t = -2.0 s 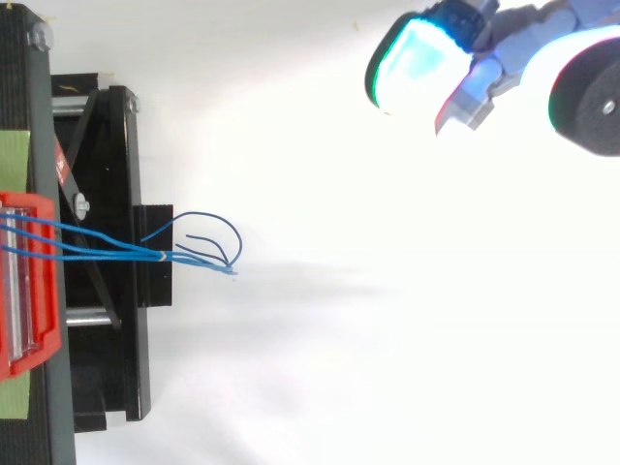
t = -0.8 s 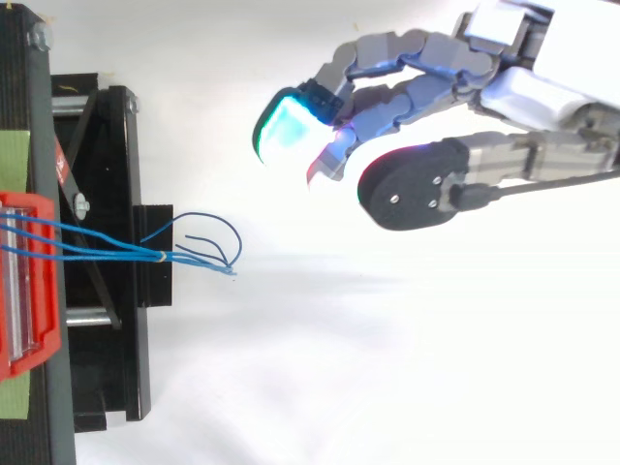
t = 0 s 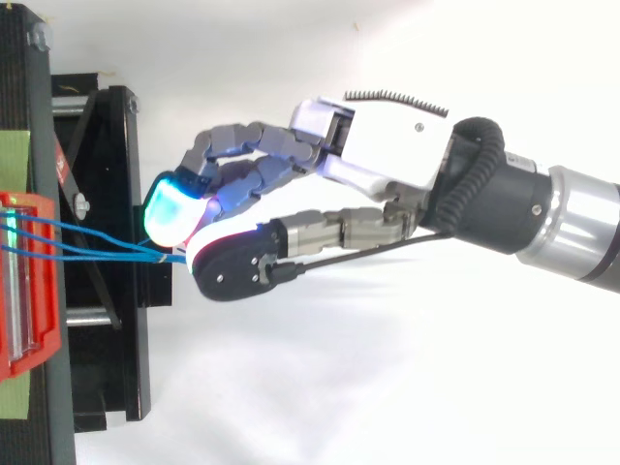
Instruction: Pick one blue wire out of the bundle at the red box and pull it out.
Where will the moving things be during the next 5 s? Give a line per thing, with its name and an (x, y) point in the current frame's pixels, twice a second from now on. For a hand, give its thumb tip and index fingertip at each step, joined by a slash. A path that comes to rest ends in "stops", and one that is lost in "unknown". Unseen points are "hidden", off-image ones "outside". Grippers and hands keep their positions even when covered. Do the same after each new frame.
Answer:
blue wire: (121, 243) (121, 243) (121, 243) (121, 243) (124, 243) (130, 239) (136, 228) (147, 220) (155, 214) (158, 212) (160, 210)
blue wire: (118, 254) (118, 254) (118, 254) (119, 254) (122, 255) (129, 251) (135, 239) (146, 231) (153, 226) (156, 222) (158, 220)
blue wire: (140, 258) (140, 258) (140, 258) (141, 258) (144, 261) (150, 260) (156, 249) (166, 242) (172, 238) (174, 234) (175, 232)
robot hand with glowing fingertips: (191, 271)/(161, 238) (174, 305)/(151, 269) (158, 302)/(134, 270) (148, 296)/(129, 276) (149, 295)/(134, 285) (153, 293)/(141, 287) (150, 279)/(138, 278) (154, 274)/(144, 270) (155, 271)/(151, 266) (154, 266)/(155, 263) (178, 315)/(161, 261)

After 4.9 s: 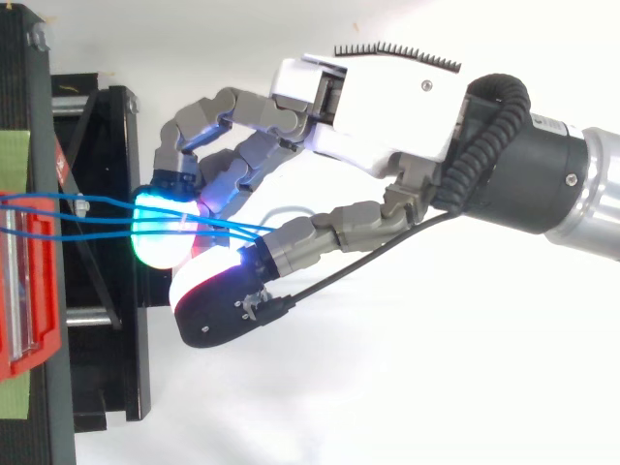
blue wire: (160, 210) (160, 208) (161, 207) (161, 205) (162, 206) (162, 206) (162, 207) (162, 198) (164, 192) (165, 190) (167, 188)
blue wire: (158, 220) (158, 218) (159, 216) (159, 217) (160, 216) (160, 216) (160, 216) (160, 209) (161, 204) (162, 201) (163, 199)
blue wire: (175, 232) (176, 231) (176, 230) (176, 232) (176, 246) (175, 254) (167, 263) (149, 261) (139, 260) stops
robot hand with glowing fingertips: (178, 315)/(161, 262) (179, 316)/(160, 260) (179, 317)/(160, 259) (145, 249)/(158, 258) (155, 276)/(158, 259) (152, 276)/(157, 259) (178, 313)/(155, 258) (154, 261)/(149, 247) (138, 228)/(147, 239) (136, 223)/(151, 235) (135, 219)/(154, 231)

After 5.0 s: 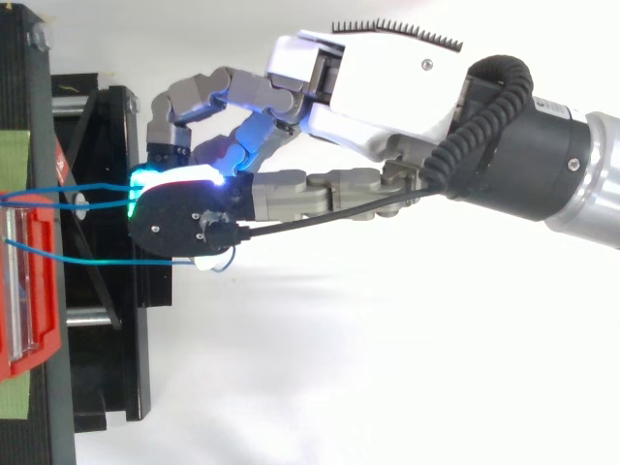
blue wire: (167, 188) (167, 184) (167, 181) (167, 177) (169, 173) (169, 176) (170, 174) (171, 182) stops
blue wire: (163, 199) (162, 194) (161, 190) (160, 185) (164, 186) (165, 188) (165, 186) (166, 197) (164, 203) (162, 206) (157, 214)
robot hand with glowing fingertips: (135, 219)/(154, 231) (137, 234)/(154, 230) (140, 249)/(155, 229) (142, 264)/(155, 229) (131, 224)/(158, 221) (133, 230)/(162, 223) (134, 232)/(166, 221) (128, 215)/(160, 224) (128, 216)/(157, 225) (128, 223)/(156, 225) (130, 232)/(152, 224)

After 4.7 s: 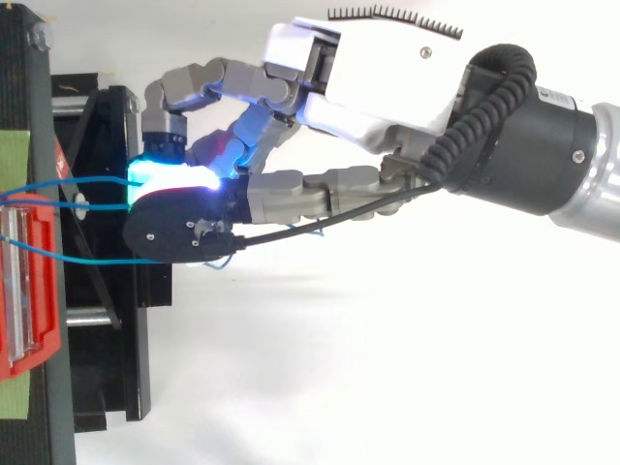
blue wire: (170, 185) (168, 185) (166, 184) (165, 184) (165, 184) (165, 184) (168, 173) (169, 162) (169, 159) (166, 171) (164, 185)
blue wire: (161, 207) (154, 219) (148, 231) (141, 242) (134, 242) (127, 242) (122, 242) stops
robot hand with glowing fingertips: (129, 226)/(155, 225) (131, 236)/(150, 224) (133, 247)/(146, 223) (136, 258)/(141, 223) (138, 259)/(148, 226) (141, 261)/(155, 229) (135, 254)/(153, 219) (118, 210)/(154, 206) (124, 224)/(160, 202) (121, 212)/(153, 199) (113, 189)/(143, 197)

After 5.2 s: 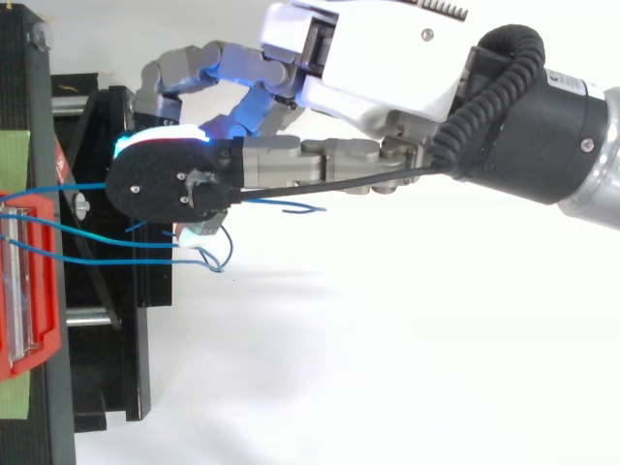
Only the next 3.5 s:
blue wire: (163, 191) (163, 196) (163, 201) (163, 201) (165, 176) (166, 159) stops
blue wire: (136, 261) (136, 261) (136, 261) (135, 262) (131, 270) (129, 275) stops
robot hand with glowing fingertips: (110, 179)/(139, 196) (132, 205)/(159, 208) (153, 231)/(179, 221) (176, 245)/(203, 223) (206, 212)/(238, 188) (223, 187)/(258, 162) (222, 180)/(258, 156) (222, 180)/(258, 156)

